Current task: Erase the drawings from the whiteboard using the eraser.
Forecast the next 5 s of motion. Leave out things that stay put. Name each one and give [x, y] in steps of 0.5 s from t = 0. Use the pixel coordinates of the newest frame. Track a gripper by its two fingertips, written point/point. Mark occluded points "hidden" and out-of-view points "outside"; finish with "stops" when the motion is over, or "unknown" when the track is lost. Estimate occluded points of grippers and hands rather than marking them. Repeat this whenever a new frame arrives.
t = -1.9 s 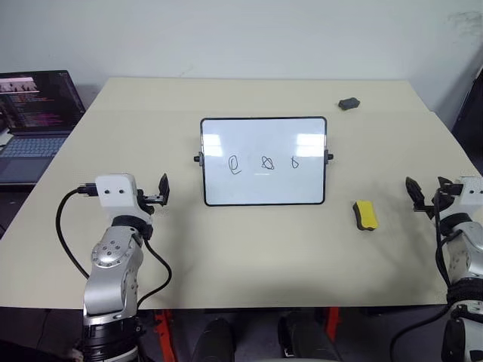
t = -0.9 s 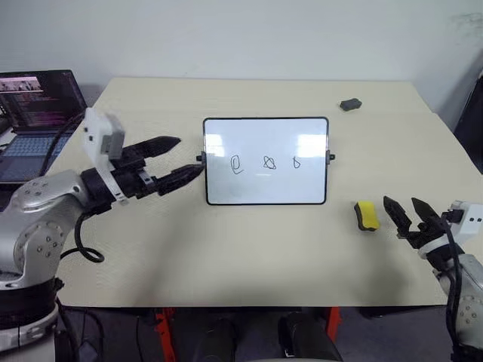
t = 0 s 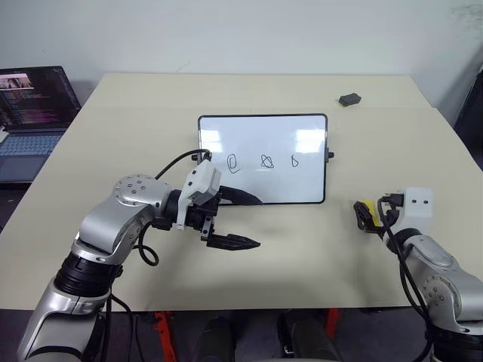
yellow and black eraser: [365, 215] [365, 215] [364, 213] [364, 212] [365, 208] [342, 159] [306, 141] [290, 189] [303, 142] [300, 174] [305, 148]
left gripper: [263, 203]/[261, 244] [263, 204]/[260, 244] [262, 204]/[260, 244] [261, 203]/[260, 243] [253, 193]/[258, 228] [242, 178]/[257, 207] [239, 169]/[258, 197] [240, 167]/[260, 195] [234, 173]/[253, 199] stops
right gripper: [355, 203]/[383, 200] [352, 204]/[380, 201] [347, 203]/[375, 199] [350, 202]/[372, 198] [352, 198]/[372, 195] [328, 151]/[347, 146] [294, 136]/[310, 128] [279, 188]/[293, 178] [290, 137]/[305, 127] [289, 171]/[304, 163] [294, 145]/[311, 138]

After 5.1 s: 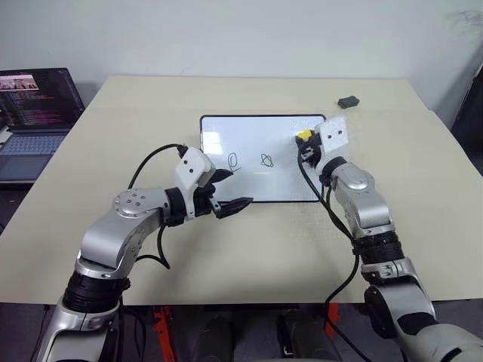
yellow and black eraser: [306, 140] [303, 165] [316, 170] [319, 173] [310, 166] [301, 158] [283, 158] [269, 174] [275, 156] [277, 176] [275, 182]
left gripper: [234, 173]/[254, 199] [235, 173]/[255, 198] [212, 168]/[238, 188] [191, 160]/[220, 176] [191, 161]/[219, 178] [190, 162]/[218, 180] [195, 164]/[220, 183] [201, 164]/[225, 185] [204, 165]/[228, 187] [205, 166]/[229, 188] [200, 169]/[225, 190]
right gripper: [295, 137]/[312, 130] [293, 162]/[309, 156] [303, 166]/[320, 159] [305, 169]/[322, 162] [296, 162]/[311, 153] [286, 155]/[300, 145] [270, 157]/[282, 146] [259, 175]/[270, 163] [265, 156]/[277, 145] [267, 177]/[277, 165] [264, 183]/[273, 171]

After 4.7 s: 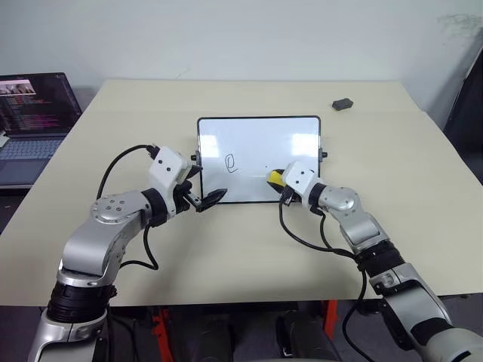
yellow and black eraser: [278, 180] [273, 182] [279, 163] [277, 164] [278, 162] [275, 162] [271, 172] [294, 188] [257, 158] [220, 129] [231, 180]
left gripper: [203, 168]/[227, 189] [198, 170]/[223, 190] [197, 171]/[222, 191] [198, 172]/[223, 191] [198, 172]/[223, 191] [197, 172]/[223, 191] [193, 173]/[219, 191] [171, 176]/[199, 189] [166, 169]/[195, 183] [162, 161]/[192, 177] [173, 174]/[198, 192]
right gripper: [267, 182]/[277, 169] [261, 184]/[271, 172] [267, 163]/[279, 152] [266, 164]/[278, 152] [267, 162]/[279, 151] [264, 162]/[277, 151] [260, 172]/[271, 161] [278, 185]/[291, 175] [244, 157]/[256, 145] [210, 129]/[221, 115] [221, 183]/[229, 170]

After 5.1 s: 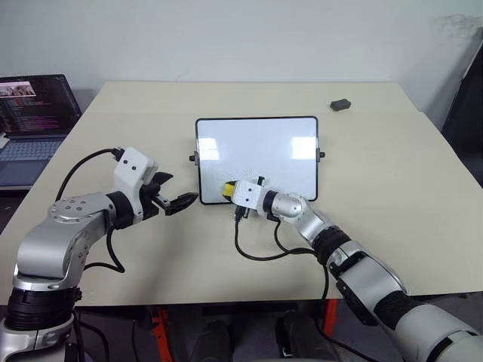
yellow and black eraser: [232, 192] [226, 186] [219, 181] [231, 157] [232, 173] [243, 161] [321, 182] [360, 201] [359, 206] stops
left gripper: [174, 176]/[198, 194] [173, 179]/[198, 197] [172, 182]/[197, 200] [173, 182]/[198, 201] [176, 183]/[200, 202] [186, 180]/[210, 200] [239, 182]/[256, 211] [279, 191]/[289, 226] [290, 197]/[297, 234] [278, 190]/[288, 223] [202, 172]/[232, 185]
right gripper: [223, 195]/[229, 182] [216, 190]/[224, 176] [210, 184]/[218, 171] [221, 159]/[231, 147] [223, 176]/[230, 163] [227, 160]/[236, 146] [307, 176]/[322, 168] [349, 193]/[368, 188] [347, 194]/[371, 190] [349, 181]/[382, 181] [370, 169]/[408, 172]

